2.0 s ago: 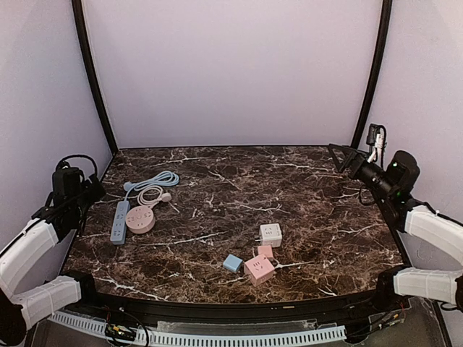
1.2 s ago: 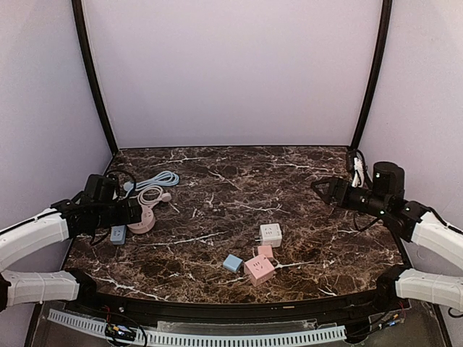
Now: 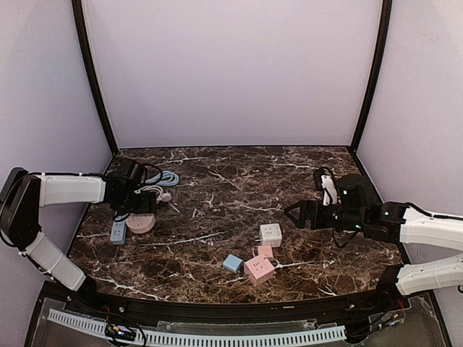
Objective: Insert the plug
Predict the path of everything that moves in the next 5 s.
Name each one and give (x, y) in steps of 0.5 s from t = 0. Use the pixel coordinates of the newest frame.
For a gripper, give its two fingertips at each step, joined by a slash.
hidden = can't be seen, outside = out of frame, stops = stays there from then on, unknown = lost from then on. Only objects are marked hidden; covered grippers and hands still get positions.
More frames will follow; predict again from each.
round pink power strip: (140, 219) (140, 219) (140, 219) (144, 221) (162, 229) (186, 240) (195, 237) stops
robot's left gripper: (131, 209)/(155, 207) (148, 191)/(169, 193) (152, 198)/(174, 201) (161, 200)/(172, 202) (184, 209)/(194, 211) (204, 215)/(215, 213) (213, 213)/(230, 210) (211, 205)/(238, 209) (223, 214)/(248, 232) (234, 237)/(256, 260) (244, 254)/(263, 280)
robot's right gripper: (285, 211)/(307, 211) (285, 211)/(307, 211) (286, 210)/(308, 210) (288, 212)/(309, 212) (293, 209)/(315, 209) (302, 208)/(323, 210) (300, 215)/(322, 216) (290, 230)/(314, 228) (289, 229)/(313, 226) (292, 224)/(316, 222) (293, 224)/(317, 223)

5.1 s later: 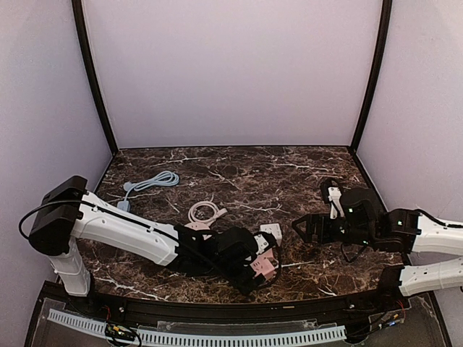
pink cube socket adapter: (259, 270) (259, 269) (258, 268) (257, 264) (256, 261) (254, 258) (251, 255) (249, 252) (247, 249) (247, 248) (254, 244)
robot's left gripper: (244, 255)/(263, 281) (247, 260)/(263, 281) (251, 262)/(261, 278) (250, 255)/(260, 272) (248, 253)/(255, 273) (246, 250)/(252, 271) (246, 247)/(253, 268) (246, 244)/(253, 266) (245, 242)/(253, 263) (245, 241)/(254, 262) (239, 233)/(254, 263)
robot's right gripper: (293, 224)/(317, 223) (294, 223)/(318, 222) (294, 224)/(318, 222) (289, 229)/(312, 227) (273, 240)/(292, 239) (260, 249)/(279, 251) (249, 264)/(269, 264) (244, 265)/(260, 264) (241, 259)/(259, 259) (243, 253)/(258, 253) (246, 251)/(260, 250)

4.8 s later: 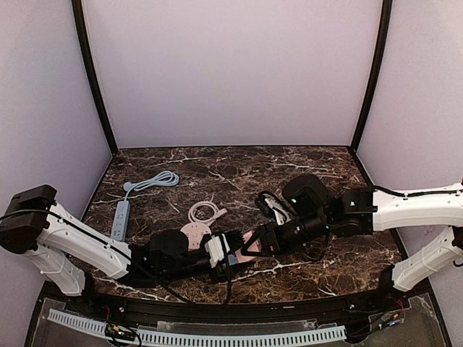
round pink power strip: (195, 237) (195, 237) (195, 237) (195, 237) (195, 237) (196, 237) (218, 245) (228, 246) stops
pink cube socket adapter: (247, 248) (264, 238) (282, 239) (291, 240) (295, 241) (297, 240) (298, 239) (297, 241) (274, 239) (251, 236) (245, 237)
robot's left gripper: (244, 239)/(253, 261) (227, 224)/(249, 252) (194, 192)/(221, 205) (208, 210)/(225, 224) (209, 211)/(222, 221) (219, 216)/(225, 221) (242, 225)/(250, 228) (245, 219)/(262, 225) (214, 200)/(241, 208) (170, 205)/(199, 209) (156, 205)/(184, 208)
robot's right gripper: (244, 253)/(258, 252) (262, 240)/(276, 239) (281, 242)/(296, 239) (289, 243)/(303, 240) (292, 244)/(307, 241) (294, 241)/(308, 239) (295, 241)/(310, 238) (295, 243)/(311, 240) (272, 242)/(289, 239) (239, 237)/(257, 235) (235, 239)/(254, 237)

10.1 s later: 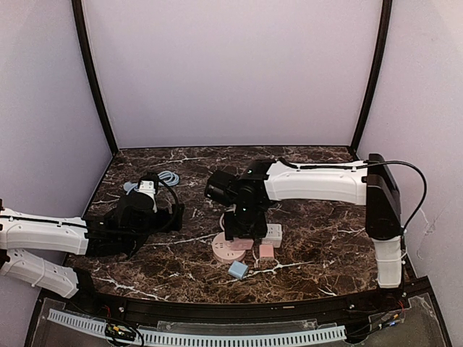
robot's left gripper: (154, 204)/(184, 206) (154, 204)/(183, 207) (150, 206)/(180, 208) (150, 205)/(179, 207) (149, 205)/(178, 206) (148, 204)/(177, 205) (147, 203)/(176, 204) (148, 204)/(177, 205) (160, 206)/(185, 211) (170, 207)/(195, 215) (169, 207)/(194, 215)
robot's right gripper: (232, 239)/(252, 238) (232, 241)/(251, 239) (232, 241)/(251, 239) (232, 244)/(250, 240) (232, 243)/(250, 240) (232, 243)/(250, 239) (223, 245)/(252, 239) (218, 237)/(248, 229) (245, 228)/(276, 219) (258, 266)/(287, 258) (255, 261)/(277, 259)

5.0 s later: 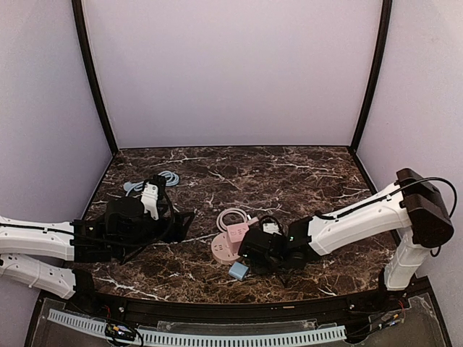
small pink plug: hidden hidden hidden hidden (278, 233) (288, 222) (275, 228) (265, 233) (256, 237) (251, 237) (227, 224)
robot's left gripper: (169, 207)/(194, 215) (168, 207)/(194, 215) (168, 207)/(194, 214) (168, 207)/(194, 215) (178, 209)/(201, 220) (190, 203)/(212, 214) (227, 216)/(242, 222) (247, 230)/(260, 236) (252, 238)/(258, 240) (249, 239)/(255, 241) (219, 226)/(226, 227)
robot's right gripper: (254, 261)/(276, 259) (255, 257)/(273, 257) (260, 253)/(273, 254) (265, 254)/(278, 254) (272, 237)/(285, 234) (280, 227)/(290, 220) (268, 238)/(276, 224) (256, 244)/(263, 229) (250, 248)/(256, 233) (242, 251)/(260, 220) (247, 206)/(280, 198)

